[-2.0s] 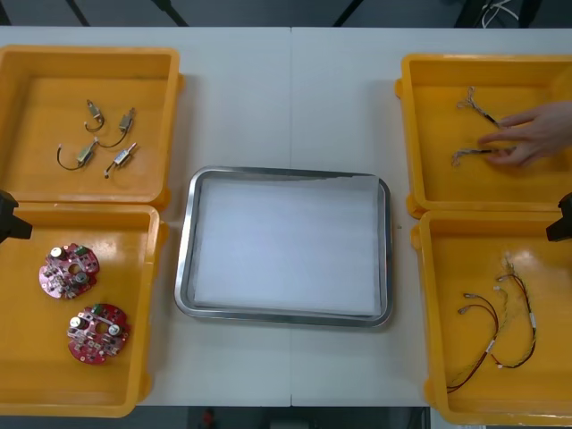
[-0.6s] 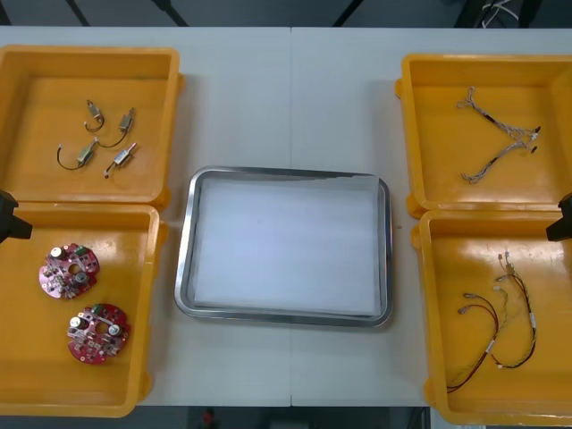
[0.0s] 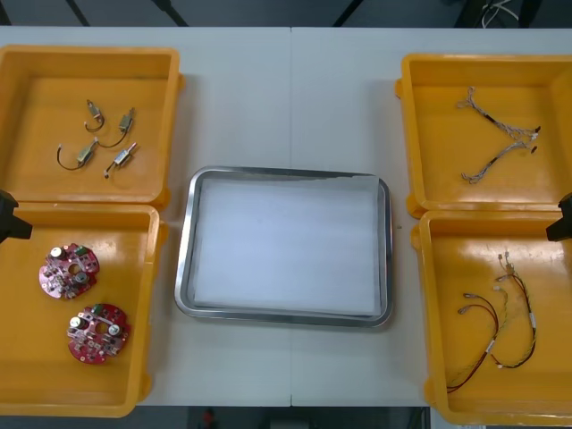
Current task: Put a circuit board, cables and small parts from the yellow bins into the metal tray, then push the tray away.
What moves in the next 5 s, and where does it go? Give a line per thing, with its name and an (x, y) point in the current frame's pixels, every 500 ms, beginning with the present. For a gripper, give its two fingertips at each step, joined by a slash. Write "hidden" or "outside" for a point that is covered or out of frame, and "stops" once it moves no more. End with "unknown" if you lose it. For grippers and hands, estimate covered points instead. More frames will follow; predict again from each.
left gripper: (30, 232)/(15, 206) (30, 232)/(15, 206) (30, 232)/(15, 206) (30, 232)/(15, 206) (30, 232)/(15, 206) (30, 232)/(15, 206) (30, 232)/(15, 206) (30, 234)/(16, 207) (31, 239)/(18, 212) (37, 244)/(24, 218) (55, 258)/(42, 235)
right gripper: (548, 235)/(560, 206) (548, 235)/(560, 206) (548, 235)/(560, 206) (548, 235)/(560, 206) (548, 235)/(560, 206) (548, 235)/(560, 206) (548, 235)/(560, 206) (548, 250)/(561, 222) (547, 273)/(560, 249) (536, 294)/(548, 273) (531, 313)/(543, 294)

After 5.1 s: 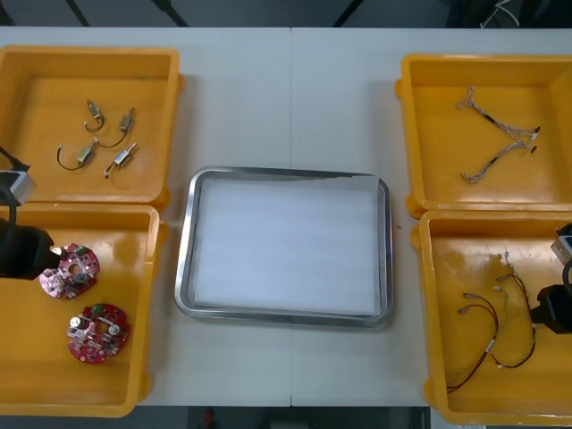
red, black and yellow cable: (519, 312) (519, 312) (519, 312) (521, 312) (529, 310) (548, 304) (549, 265) (537, 229) (499, 239) stops
left gripper: (59, 262)/(47, 239) (75, 268)/(62, 248) (78, 270)/(65, 251) (81, 276)/(67, 257) (86, 281)/(72, 261) (97, 282)/(81, 263) (94, 286)/(80, 267) (95, 287)/(80, 268) (94, 287)/(82, 271) (90, 285)/(84, 275) (95, 282)/(88, 272)
right gripper: (530, 316)/(542, 298) (528, 321)/(540, 305) (518, 325)/(535, 309) (524, 322)/(534, 313) (539, 315)/(544, 311) (564, 305)/(569, 300) (570, 255)/(570, 249) (559, 217)/(564, 213) (522, 231)/(527, 227) stops

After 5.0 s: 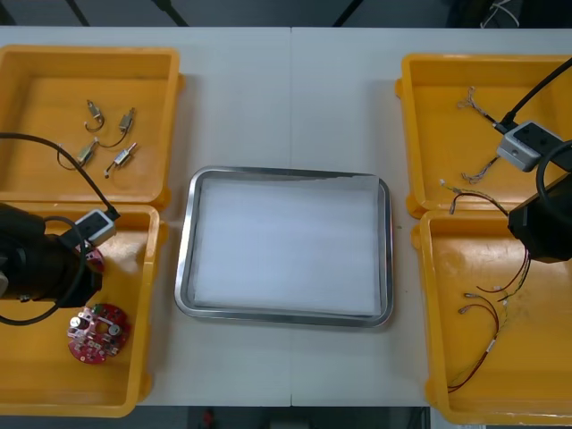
round red circuit board: (75, 269) (52, 251) (26, 246) (35, 237) (73, 223) (142, 224) (194, 241) (216, 253) (223, 261) (227, 267) (229, 269)
left gripper: (95, 282)/(88, 272) (74, 263)/(67, 253) (50, 253)/(44, 243) (61, 238)/(55, 227) (100, 218)/(96, 208) (170, 219)/(165, 208) (220, 235)/(216, 225) (240, 248)/(236, 238) (247, 256)/(243, 246) (250, 263)/(247, 253) (253, 267)/(247, 252)

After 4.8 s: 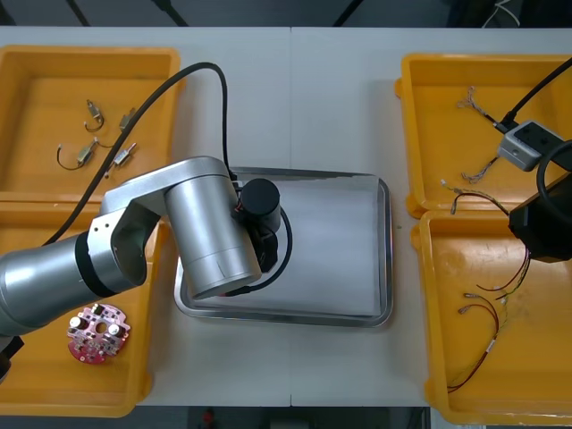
red, black and yellow cable: (496, 240) (496, 240) (492, 242) (488, 244) (463, 249) (399, 263) (341, 272) (325, 282) (321, 286) (317, 281) (317, 281)
left gripper: (252, 265)/(248, 255) (255, 271)/(246, 248) (201, 230)/(211, 208) (147, 189)/(176, 169) (90, 147)/(129, 127) (33, 108)/(72, 92) (4, 83)/(38, 63) (21, 88)/(54, 69) (56, 106)/(82, 88) (75, 115)/(98, 100) (81, 116)/(99, 105)
right gripper: (520, 233)/(525, 229) (520, 233)/(525, 229) (516, 235)/(521, 231) (511, 237)/(517, 232) (485, 241)/(490, 236) (417, 252)/(420, 247) (354, 256)/(356, 251) (329, 267)/(331, 262) (324, 272)/(325, 264) (323, 267)/(324, 249) (345, 242)/(346, 218)

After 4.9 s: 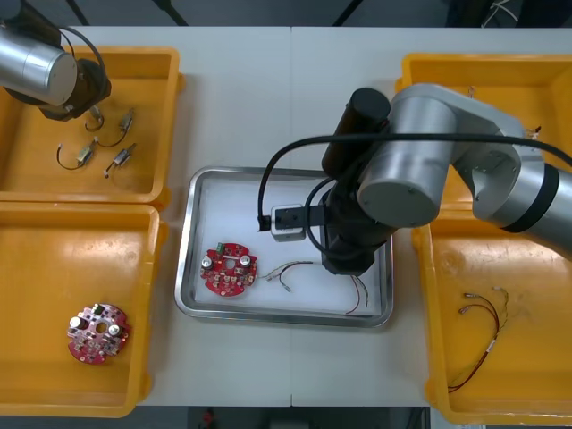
small metal part with black wire: (95, 115) (95, 115) (95, 115) hidden hidden (62, 99) (58, 98) (76, 110) (119, 134) hidden hidden
twisted grey cable: hidden hidden (498, 160) (498, 160) (498, 160) (498, 160) (498, 160) (498, 160) (498, 160) (500, 152) (503, 139)
left gripper: (80, 116)/(99, 105) (84, 116)/(101, 106) (88, 116)/(102, 108) (90, 115)/(101, 109) (81, 111)/(90, 107) (64, 104)/(74, 101) (59, 102)/(69, 99) (78, 112)/(89, 109) (119, 135)/(129, 131) (157, 160)/(166, 156) (189, 184)/(198, 180)
right gripper: (335, 249)/(336, 226) (384, 214)/(387, 188) (433, 178)/(437, 149) (472, 158)/(497, 154) (486, 148)/(520, 165) (488, 139)/(517, 161) (485, 146)/(509, 168) (480, 154)/(503, 176) (482, 162)/(497, 177) (488, 158)/(497, 167) (496, 148)/(504, 154)

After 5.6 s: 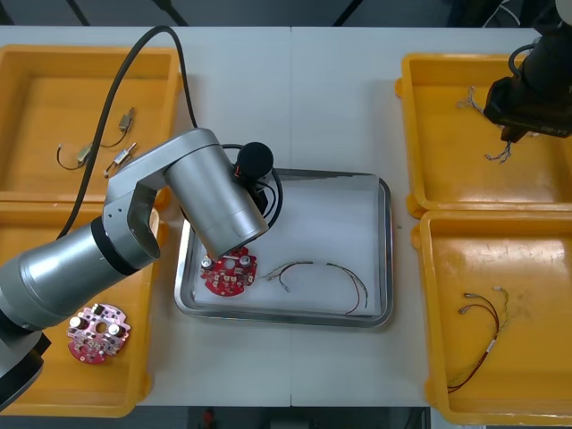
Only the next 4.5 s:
twisted grey cable: (508, 123) (493, 112) (477, 120) (446, 132) (394, 166) (335, 198) (337, 216) (331, 216) (324, 217) (320, 217)
left gripper: (227, 214)/(236, 209) (223, 214)/(240, 205) (206, 204)/(225, 194) (152, 176)/(171, 167) (112, 154)/(126, 143) (88, 145)/(92, 128) (71, 148)/(70, 128) (79, 154)/(75, 136) (86, 160)/(79, 144) (90, 164)/(82, 148)
right gripper: (506, 136)/(511, 139) (496, 120)/(502, 119) (483, 122)/(488, 119) (452, 133)/(457, 129) (407, 168)/(411, 162) (359, 195)/(361, 189) (355, 212)/(356, 206) (353, 215)/(354, 203) (350, 218)/(352, 201) (349, 220)/(351, 199)

